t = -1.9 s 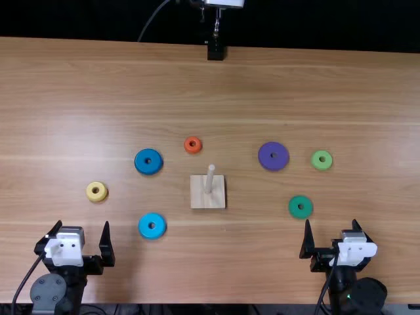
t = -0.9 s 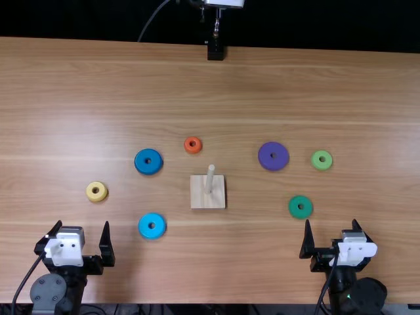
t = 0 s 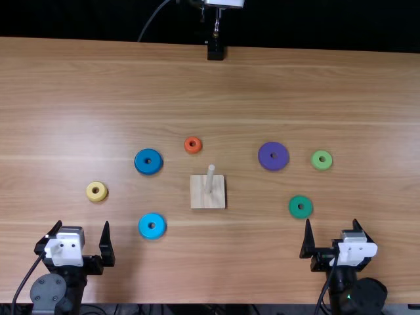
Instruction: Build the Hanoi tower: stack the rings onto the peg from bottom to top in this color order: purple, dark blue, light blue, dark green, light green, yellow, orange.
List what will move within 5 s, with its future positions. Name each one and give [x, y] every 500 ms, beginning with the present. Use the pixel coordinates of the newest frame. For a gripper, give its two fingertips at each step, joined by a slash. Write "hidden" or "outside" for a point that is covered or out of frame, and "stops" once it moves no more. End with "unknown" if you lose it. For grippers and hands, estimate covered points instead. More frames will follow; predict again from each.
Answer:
robot's right gripper: [308, 219]/[353, 218] [333, 209]/[385, 210] [319, 157]/[368, 157] [276, 143]/[318, 140] [263, 151]/[301, 150] [257, 143]/[293, 142] [250, 151]/[286, 148] [251, 151]/[286, 148] [250, 155]/[285, 152] [254, 154]/[282, 152] [255, 155]/[286, 153]

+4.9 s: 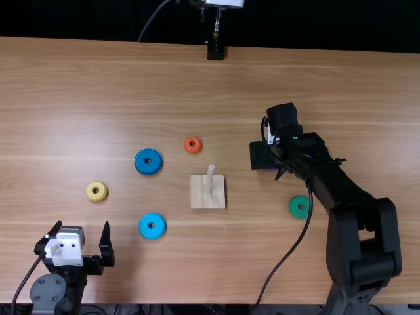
purple ring: [272, 156] [250, 156] [228, 157] [214, 160] [211, 162] [210, 161] [210, 163] hidden hidden hidden hidden
robot's right gripper: [254, 154]/[283, 152] [247, 157]/[281, 149] [213, 158]/[248, 144] [195, 171]/[228, 153] [194, 170]/[228, 152] [194, 170]/[228, 152] [193, 171]/[226, 153] [193, 173]/[226, 155] [193, 179]/[225, 162] [195, 188]/[225, 171] [190, 184]/[222, 167]

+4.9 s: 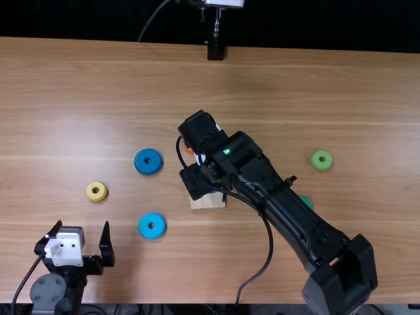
robot's right gripper: [191, 183]/[221, 167] [189, 184]/[223, 166] [180, 159]/[220, 139] [279, 103]/[329, 100] [344, 145]/[394, 153] [326, 200]/[374, 203] [314, 213]/[359, 215] [309, 215]/[353, 217] [308, 218]/[351, 220] stops

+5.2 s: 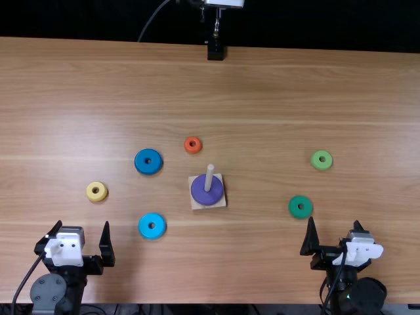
robot's left gripper: [64, 222]/[108, 223] [63, 207]/[108, 210] [55, 167]/[106, 171] [84, 150]/[129, 154] [123, 159]/[161, 168] [122, 154]/[159, 164] [122, 156]/[157, 169] [137, 149]/[170, 164] [136, 150]/[169, 164] [131, 152]/[165, 166] [130, 156]/[164, 169]

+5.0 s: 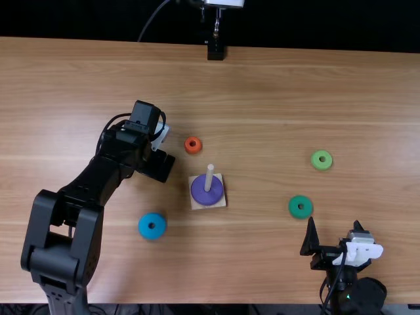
robot's left gripper: [130, 156]/[164, 169] [134, 157]/[159, 167] [127, 167]/[153, 178] [127, 152]/[156, 165] [164, 147]/[194, 161] [184, 158]/[214, 174] [192, 155]/[222, 171] [195, 157]/[224, 173] [197, 156]/[226, 171] [197, 157]/[226, 173] [196, 165]/[225, 181]

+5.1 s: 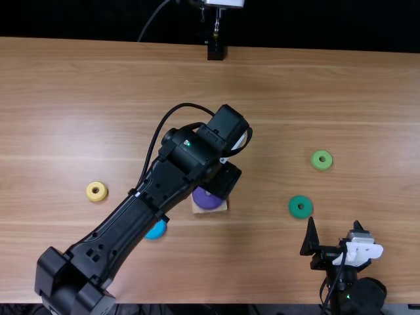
robot's left gripper: [197, 167]/[226, 183] [197, 171]/[232, 190] [185, 142]/[226, 159] [128, 145]/[175, 157] [107, 209]/[150, 217] [112, 224]/[152, 235] [128, 215]/[166, 228] [131, 220]/[167, 234] [132, 218]/[168, 232] [135, 221]/[171, 235] [148, 211]/[174, 221]

